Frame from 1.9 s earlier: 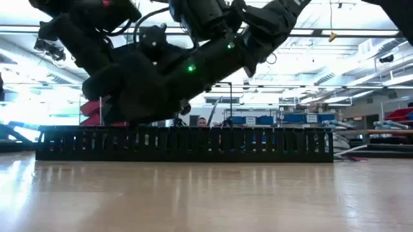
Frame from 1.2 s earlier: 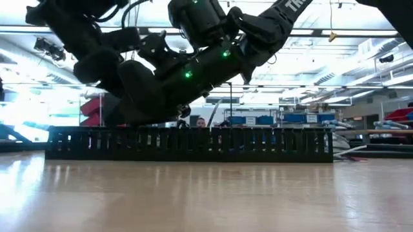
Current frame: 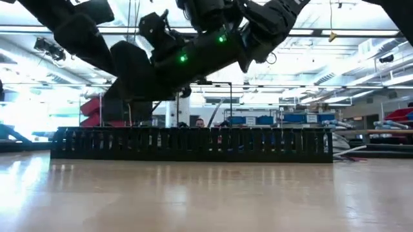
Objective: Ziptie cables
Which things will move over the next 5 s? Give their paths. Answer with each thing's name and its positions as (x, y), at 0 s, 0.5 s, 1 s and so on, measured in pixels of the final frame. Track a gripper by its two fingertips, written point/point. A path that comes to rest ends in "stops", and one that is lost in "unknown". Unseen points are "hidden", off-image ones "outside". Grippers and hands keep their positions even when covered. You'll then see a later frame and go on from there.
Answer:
black slotted cable duct: (192, 144) (192, 144) (192, 144) (191, 144) (190, 144) (191, 144) (204, 144) (207, 144) stops
black zip tie: (210, 122) (210, 122) (210, 122) (209, 122) (209, 122) (214, 120) (223, 123) stops
bundle of multicolored cables: (199, 143) (199, 143) (199, 143) (198, 143) (198, 144) (199, 144) (208, 145) stops
left gripper: (127, 79)/(125, 81) (125, 77)/(123, 79) (124, 75)/(122, 77) (123, 73)/(121, 75) stops
right gripper: (103, 98)/(105, 101) (108, 107)/(111, 110) (113, 115)/(116, 118) (115, 125)/(118, 128) (111, 130)/(115, 133) (108, 127)/(112, 130) (126, 131)/(130, 133) (105, 113)/(109, 116) (118, 110)/(121, 113) (125, 119)/(129, 122) (128, 123)/(132, 126)

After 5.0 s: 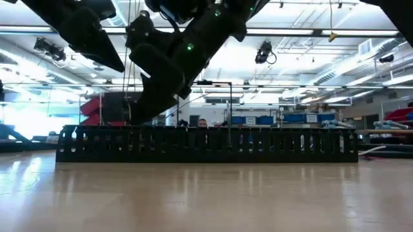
black slotted cable duct: (207, 144) (208, 144) (205, 144) (209, 145) (214, 145) (219, 145) stops
black zip tie: (225, 124) (226, 124) (225, 124) (228, 123) (231, 122) (234, 121) stops
bundle of multicolored cables: (210, 145) (212, 145) (210, 145) (214, 145) (218, 145) (223, 146) stops
left gripper: (125, 70)/(123, 72) (126, 69)/(124, 72) (127, 68)/(125, 70) (127, 67)/(125, 70) (128, 67)/(125, 70) (128, 67)/(125, 70) (128, 67)/(125, 70) (132, 61)/(130, 64) (153, 64)/(151, 67) (171, 70)/(168, 73) (177, 78)/(175, 81)
right gripper: (128, 123)/(132, 126) (141, 134)/(145, 136) (125, 124)/(129, 126) (125, 127)/(129, 130) (125, 131)/(129, 134) (119, 109)/(122, 112) (143, 116)/(146, 118) (164, 96)/(167, 99) (236, 88)/(239, 91) (277, 88)/(279, 91) (251, 92)/(254, 96)

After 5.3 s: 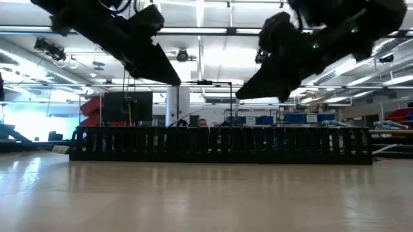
black zip tie: (236, 121) (236, 121) (236, 121) (235, 119) (231, 106) (228, 98) (228, 98) (228, 98) (228, 99) (225, 106) (223, 108)
left gripper: (181, 82)/(179, 85) (191, 91)/(188, 95) (200, 100)/(198, 106) (206, 107)/(204, 114) (209, 111)/(207, 118) (218, 118)/(212, 125) (227, 125)/(216, 132) (222, 127)/(206, 136) (216, 127)/(191, 139) (215, 126)/(188, 139) (214, 126)/(188, 139)
right gripper: (236, 95)/(238, 99) (232, 104)/(238, 111) (228, 113)/(238, 124) (225, 116)/(233, 129) (224, 115)/(229, 123) (224, 115)/(227, 120) (224, 114)/(228, 119) (223, 112)/(227, 117) (223, 113)/(227, 118) (221, 121)/(225, 126) (220, 125)/(224, 129)

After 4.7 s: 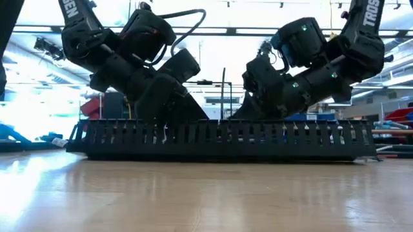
black slotted cable duct: (221, 140) (221, 141) (220, 141) (220, 141) (219, 140) (220, 141) (222, 141) (233, 138) (229, 137) (225, 136) (222, 135)
black zip tie: (222, 110) (223, 106) (225, 103) (226, 101) (227, 100) (227, 101) (228, 102) (226, 104) (228, 99) (230, 94) (231, 91)
bundle of multicolored cables: (223, 142) (224, 142) (224, 142) (224, 141) (224, 141) (225, 142) (226, 141) (235, 136) (232, 135) (229, 134) (227, 133)
left gripper: (214, 126)/(188, 139) (215, 126)/(188, 139) (215, 126)/(188, 139) (215, 126)/(188, 139) (215, 126)/(188, 139) (215, 126)/(188, 139) (216, 125)/(192, 137) (218, 120)/(204, 131) (219, 120)/(205, 130) stops
right gripper: (220, 126)/(224, 130) (220, 124)/(224, 129) (220, 122)/(224, 127) (222, 122)/(226, 127) (224, 123)/(227, 127) (224, 124)/(228, 128) (226, 125)/(230, 130) (229, 127)/(233, 131) (230, 125)/(233, 130) stops

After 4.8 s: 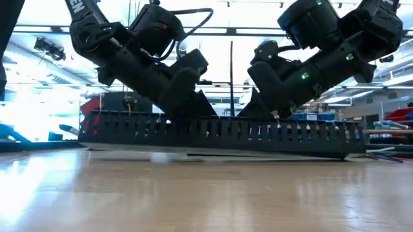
black slotted cable duct: (222, 135) (221, 135) (221, 135) (220, 135) (225, 130) (230, 126) (230, 123) (228, 126) (230, 128) (229, 132) (226, 131)
black zip tie: (232, 92) (231, 90) (230, 89) (229, 87) (237, 83) (246, 79) (243, 79) (243, 88) (244, 89) (245, 91) (234, 92)
bundle of multicolored cables: (228, 133) (227, 133) (226, 133) (225, 133) (229, 129) (232, 124) (232, 123) (231, 126) (232, 128) (232, 131) (228, 129)
left gripper: (220, 119)/(208, 128) (220, 119)/(208, 128) (220, 120)/(207, 129) (219, 120)/(207, 129) (221, 113)/(209, 124) (223, 106)/(212, 119) (224, 105)/(212, 118) (223, 107)/(212, 119) (223, 108)/(211, 120) (224, 113)/(211, 125) (221, 114)/(208, 126)
right gripper: (230, 123)/(234, 128) (229, 122)/(233, 126) (228, 120)/(232, 125) (227, 119)/(231, 123) (232, 111)/(235, 116) (236, 104)/(239, 110) (234, 103)/(237, 108) (238, 109)/(241, 114) (239, 111)/(243, 116) (242, 116)/(245, 121) (237, 119)/(241, 123)

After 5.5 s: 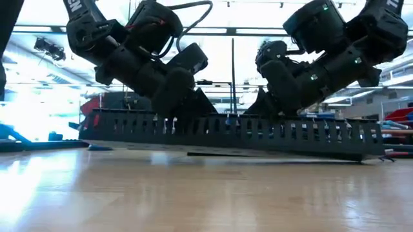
black slotted cable duct: (231, 134) (232, 132) (234, 133) (234, 133) (236, 135) (239, 136) (238, 131) (238, 125) (239, 127) (244, 134) (244, 133)
bundle of multicolored cables: (234, 131) (234, 130) (236, 130) (236, 130) (238, 132) (240, 132) (240, 128) (239, 123) (242, 125) (248, 131) (248, 131)
left gripper: (221, 115)/(208, 127) (220, 114)/(208, 126) (220, 114)/(208, 126) (220, 114)/(208, 126) (223, 116)/(210, 127) (227, 117)/(214, 126) (228, 112)/(215, 122) (230, 106)/(217, 118) (231, 109)/(219, 119) (235, 116)/(224, 124) (236, 115)/(225, 123)
right gripper: (237, 119)/(241, 123) (237, 118)/(241, 122) (237, 118)/(241, 122) (237, 118)/(241, 122) (237, 118)/(241, 122) (239, 118)/(243, 123) (244, 119)/(248, 124) (249, 120)/(253, 125) (247, 119)/(251, 123) stops

